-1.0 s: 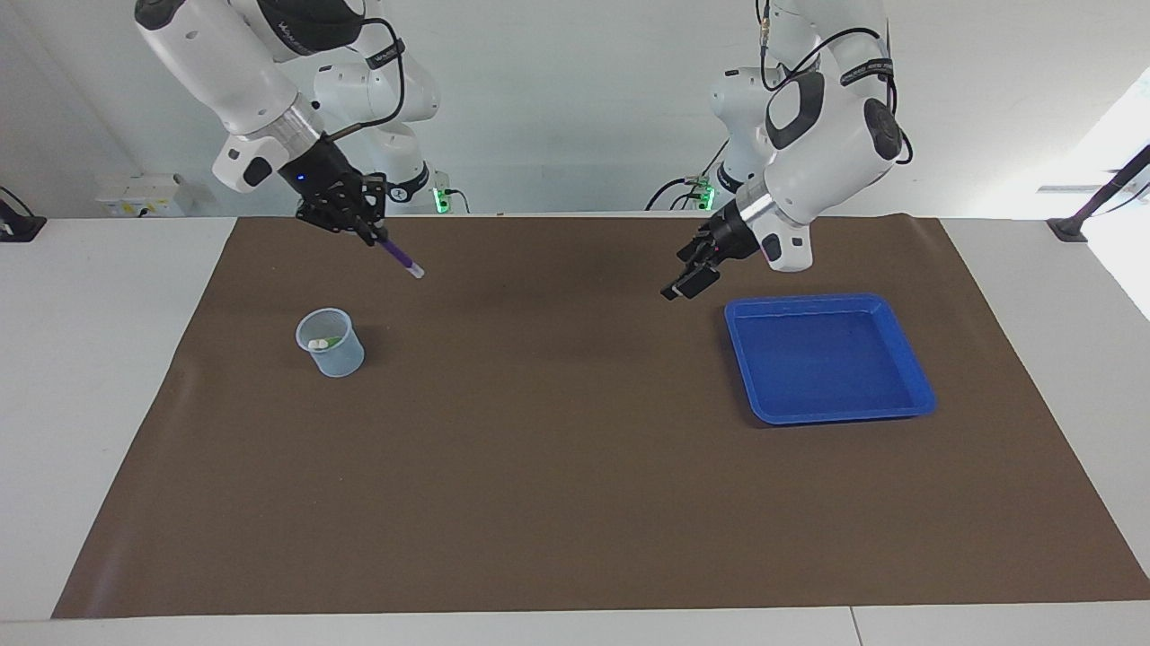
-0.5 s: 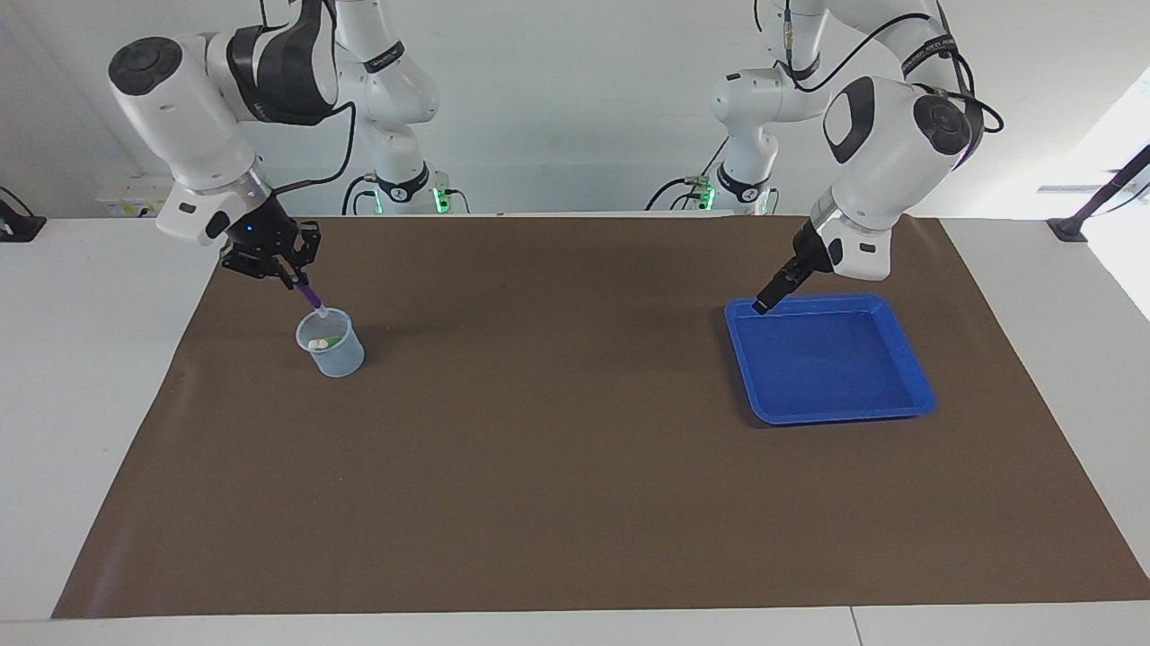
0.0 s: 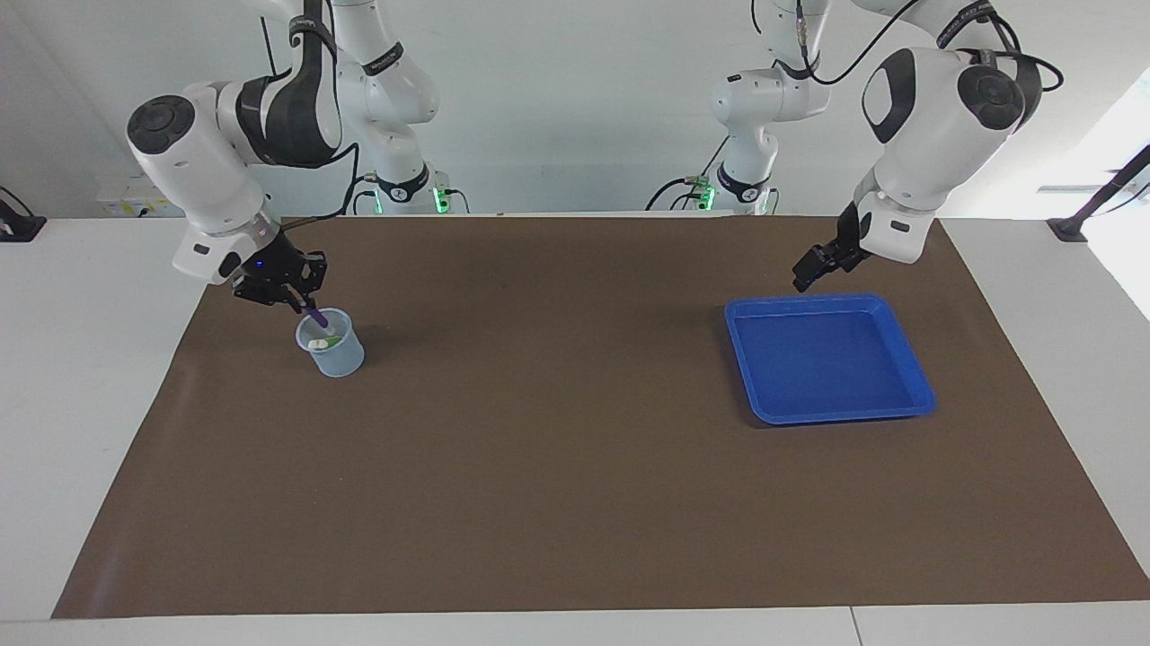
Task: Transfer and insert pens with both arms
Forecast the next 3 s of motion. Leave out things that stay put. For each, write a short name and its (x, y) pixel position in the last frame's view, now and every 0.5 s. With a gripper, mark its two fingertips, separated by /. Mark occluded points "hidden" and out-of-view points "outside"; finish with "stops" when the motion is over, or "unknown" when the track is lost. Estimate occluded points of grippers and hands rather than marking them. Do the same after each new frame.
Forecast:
purple pen with white cap: (320, 323) (329, 350) stops
robot's left gripper: (801, 285)/(844, 267) (819, 222)/(873, 214) (822, 236)/(878, 232) (813, 241)/(868, 238) stops
robot's right gripper: (302, 310)/(312, 306) (268, 302)/(319, 286) (215, 223)/(282, 213) (210, 211)/(278, 205) (218, 223)/(284, 218) (213, 228)/(279, 224) (203, 222)/(270, 219)

